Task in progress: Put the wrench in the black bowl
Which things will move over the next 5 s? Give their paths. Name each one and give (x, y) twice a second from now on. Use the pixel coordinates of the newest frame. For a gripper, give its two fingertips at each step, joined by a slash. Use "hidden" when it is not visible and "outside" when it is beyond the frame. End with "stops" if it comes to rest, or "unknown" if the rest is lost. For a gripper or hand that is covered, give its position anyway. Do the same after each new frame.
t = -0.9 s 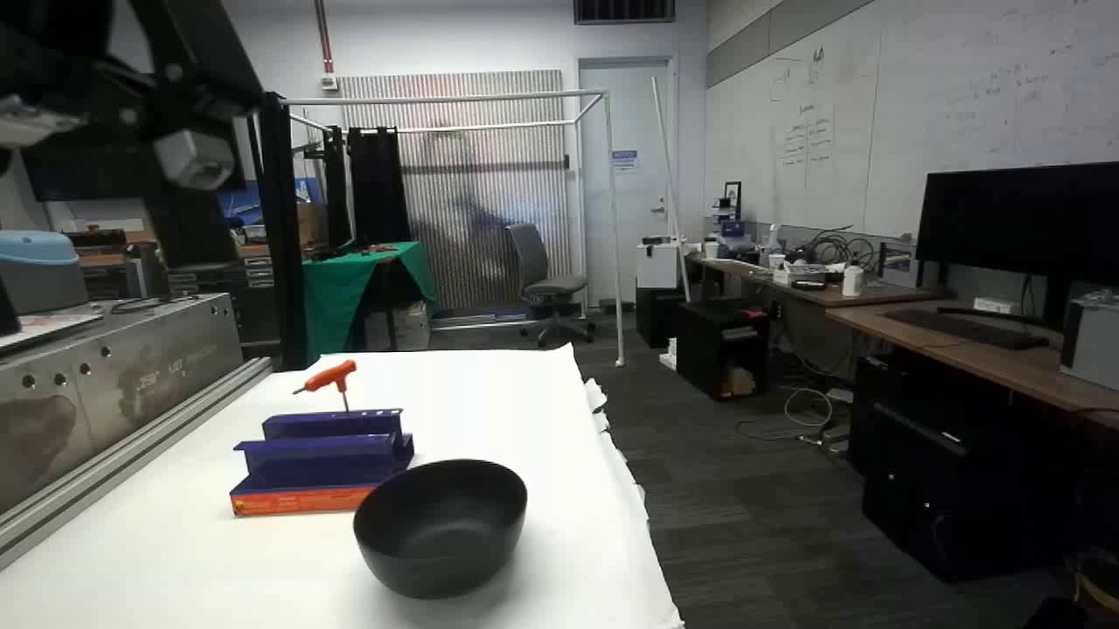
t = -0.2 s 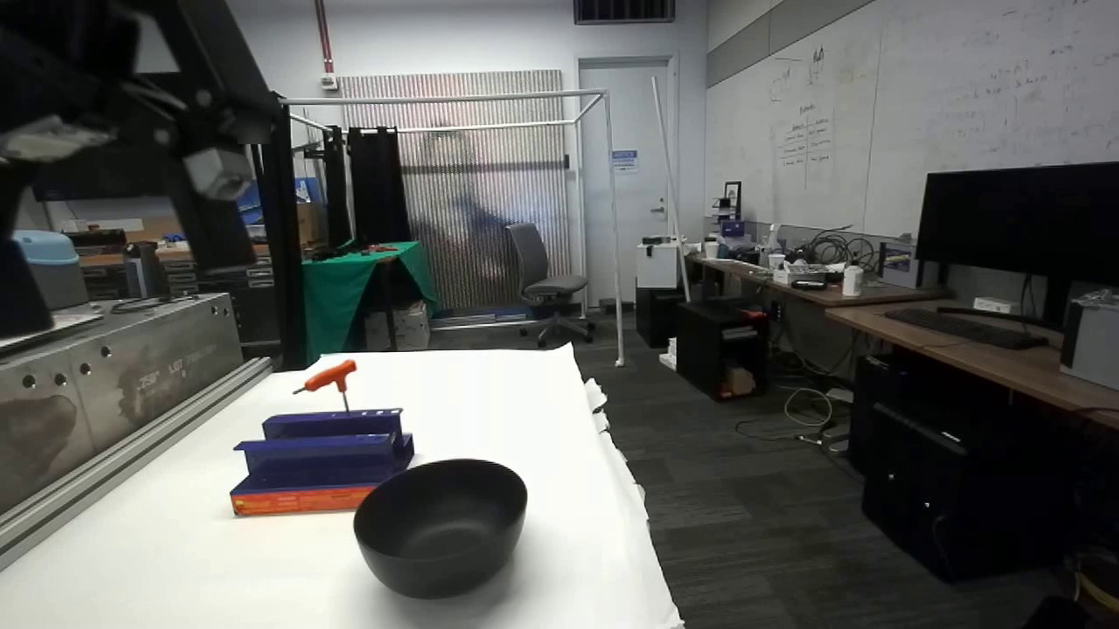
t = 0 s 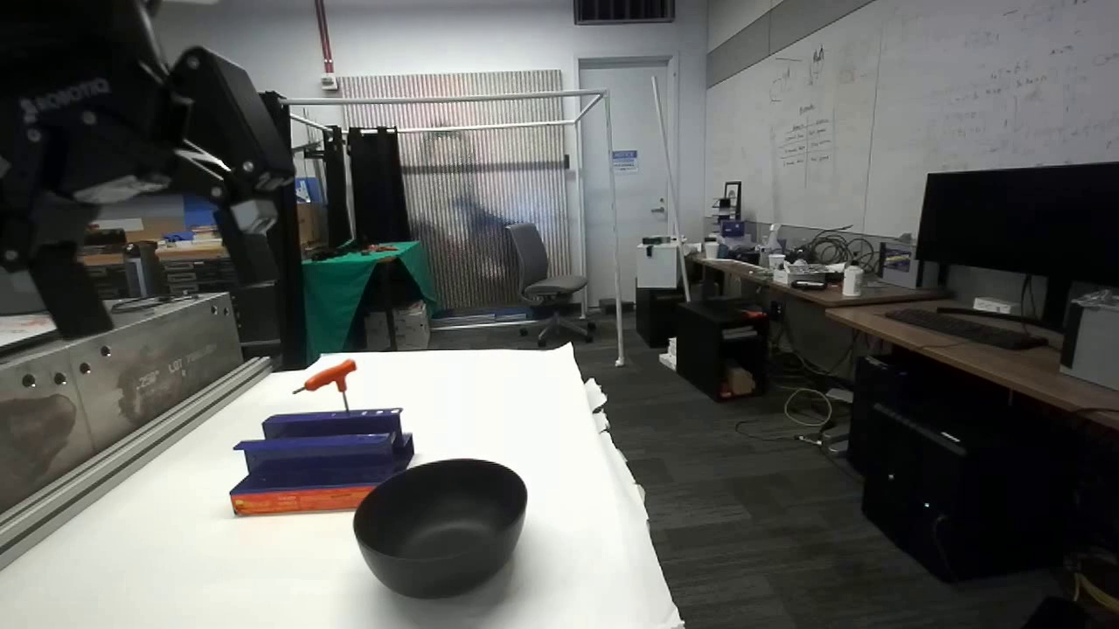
orange T-handle hex wrench: (337, 398) (337, 398) (337, 398) (337, 398) (337, 398) (337, 398) (331, 349) (323, 286) (367, 356) (407, 445) (423, 479)
gripper: (259, 281)/(100, 331) (277, 322)/(189, 346) (292, 354)/(236, 355) (329, 371)/(283, 366) (351, 372)/(314, 369) (339, 379)/(326, 378) (339, 359)/(330, 359) (299, 243)/(289, 248) (370, 315)/(362, 325) (405, 425)/(396, 433) (430, 431)/(410, 445)

